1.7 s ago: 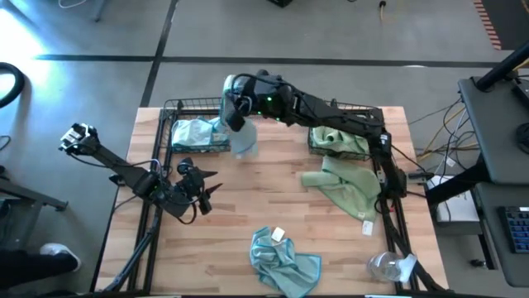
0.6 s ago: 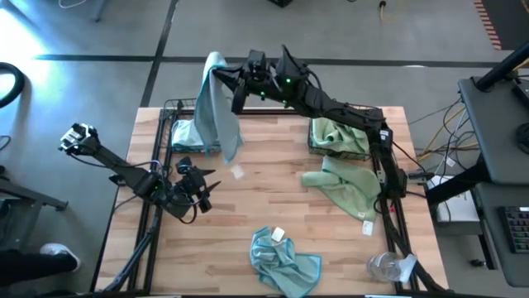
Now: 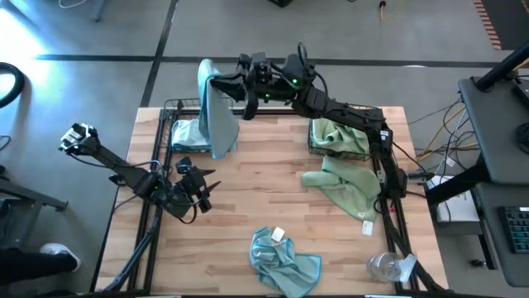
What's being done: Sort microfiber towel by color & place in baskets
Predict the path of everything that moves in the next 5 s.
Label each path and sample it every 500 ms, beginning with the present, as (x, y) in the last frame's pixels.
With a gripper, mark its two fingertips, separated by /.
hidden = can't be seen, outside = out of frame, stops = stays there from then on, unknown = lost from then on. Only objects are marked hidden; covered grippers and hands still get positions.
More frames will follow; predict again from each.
light blue microfiber towel: (217, 109) (220, 102) (223, 99) (223, 118) (217, 132) (217, 135) (219, 130) (221, 123) (224, 120) (225, 123) (228, 140)
robot's right gripper: (214, 81)/(214, 81) (214, 75)/(214, 75) (218, 70)/(218, 70) (217, 96)/(217, 96) (212, 123)/(212, 123) (209, 126)/(209, 126) (209, 117)/(209, 117) (213, 98)/(213, 98) (218, 91)/(218, 91) (217, 95)/(217, 95) (215, 115)/(215, 115)

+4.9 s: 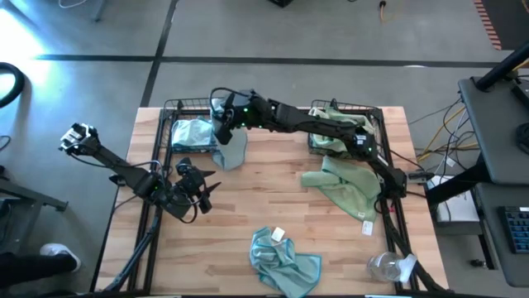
light blue microfiber towel: (228, 139) (228, 144) (227, 148) (227, 156) (226, 165) (225, 174) (225, 174) (200, 139) (184, 120) (184, 116) (180, 110)
robot's left gripper: (216, 173)/(221, 182) (216, 173)/(221, 182) (216, 173)/(221, 182) (215, 161)/(221, 171) (218, 158)/(222, 165) (221, 164)/(221, 164) (219, 161)/(219, 161) (189, 127)/(189, 127) (169, 99)/(169, 99) (169, 92)/(169, 92) (161, 83)/(161, 83)
robot's right gripper: (215, 114)/(215, 114) (216, 120)/(216, 120) (218, 134)/(218, 134) (222, 153)/(222, 153) (222, 161)/(222, 161) (223, 162)/(223, 162) (226, 165)/(227, 160) (236, 163)/(237, 155) (236, 162)/(237, 155) (241, 170)/(242, 164) (240, 171)/(241, 164)

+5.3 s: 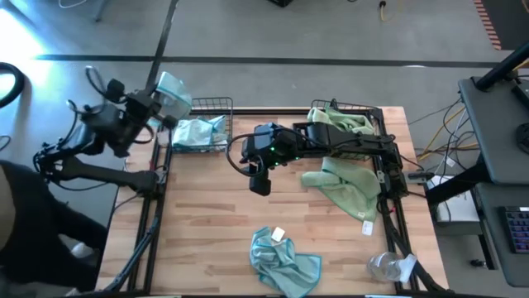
light blue microfiber towel: (171, 101) (193, 127) (200, 131) (201, 128) (202, 125) (199, 124) (197, 124) stops
robot's left gripper: (164, 83)/(164, 83) (190, 112)/(190, 112) (203, 121)/(203, 121) (201, 106)/(207, 110) (185, 101)/(195, 106) (175, 87)/(188, 94) (172, 94)/(185, 103) (175, 103)/(186, 114) (204, 116)/(213, 125) (220, 145)/(226, 155) (238, 184)/(241, 195)
robot's right gripper: (240, 171)/(241, 164) (241, 170)/(241, 164) (242, 171)/(243, 165) (243, 171)/(243, 165) (249, 173)/(249, 167) (249, 173)/(249, 167) (250, 174)/(251, 168) (252, 174)/(253, 168) (255, 175)/(256, 169) (274, 177)/(275, 172) (283, 179)/(284, 174)

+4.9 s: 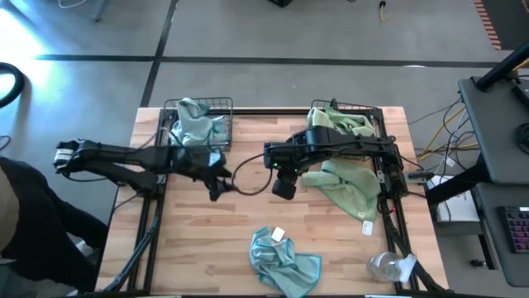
light blue microfiber towel: (283, 264) (283, 264) (283, 264) (285, 264) (286, 264) (273, 228) (256, 183) (240, 137) (224, 124) (209, 119) (194, 113)
robot's left gripper: (235, 177)/(238, 188) (247, 208)/(249, 219) (259, 242)/(260, 254) (264, 245)/(266, 257) (264, 248)/(264, 251) (266, 234)/(266, 234) (264, 163)/(264, 164) (232, 107)/(233, 108) (199, 69)/(201, 70) (178, 65)/(179, 66) (162, 77)/(164, 78)
robot's right gripper: (282, 176)/(284, 172) (289, 188)/(290, 183) (301, 192)/(302, 187) (304, 190)/(305, 185) (304, 190)/(305, 185) (304, 190)/(305, 184) (302, 185)/(303, 180) (301, 180)/(302, 174) (300, 174)/(302, 169) (299, 170)/(301, 165) (299, 168)/(301, 164)

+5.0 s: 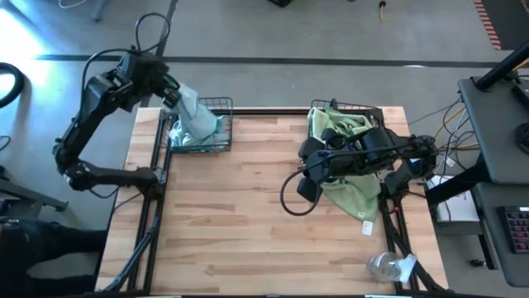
light blue microfiber towel: (194, 113) (198, 115) (198, 123) (197, 123) (198, 131) (199, 135) stops
robot's left gripper: (162, 77)/(164, 78) (182, 87)/(184, 88) (182, 101)/(189, 107) (165, 104)/(174, 112) (157, 104)/(167, 112) (186, 127)/(190, 134) (194, 140)/(194, 147) (207, 141)/(204, 150) (222, 147)/(220, 157) (232, 159)/(229, 169) (236, 171)/(232, 182)
robot's right gripper: (299, 168)/(301, 164) (299, 168)/(301, 163) (299, 168)/(301, 163) (299, 168)/(301, 163) (299, 166)/(301, 162) (298, 167)/(300, 162) (301, 175)/(303, 169) (324, 167)/(326, 162) (343, 175)/(345, 171) (349, 185)/(351, 182) (350, 187)/(352, 183)

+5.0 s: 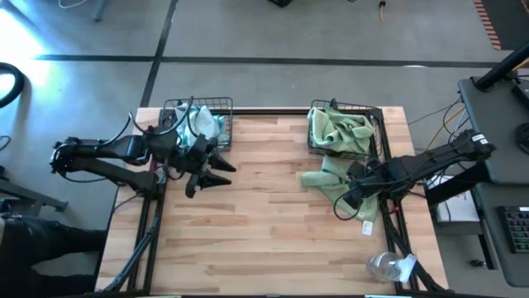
green microfiber towel: (346, 187) (346, 187) (346, 187) (346, 187) (346, 187) (345, 187) (345, 186) (342, 186) (335, 184) (338, 181) (339, 180)
robot's right gripper: (350, 187)/(352, 183) (350, 194)/(355, 188) (347, 200)/(352, 193) (346, 202)/(350, 194) (345, 202)/(349, 196) (345, 199)/(346, 198) (344, 195)/(344, 195) (338, 197)/(340, 193) (330, 188)/(333, 183) (338, 175)/(341, 170) (341, 174)/(343, 169)

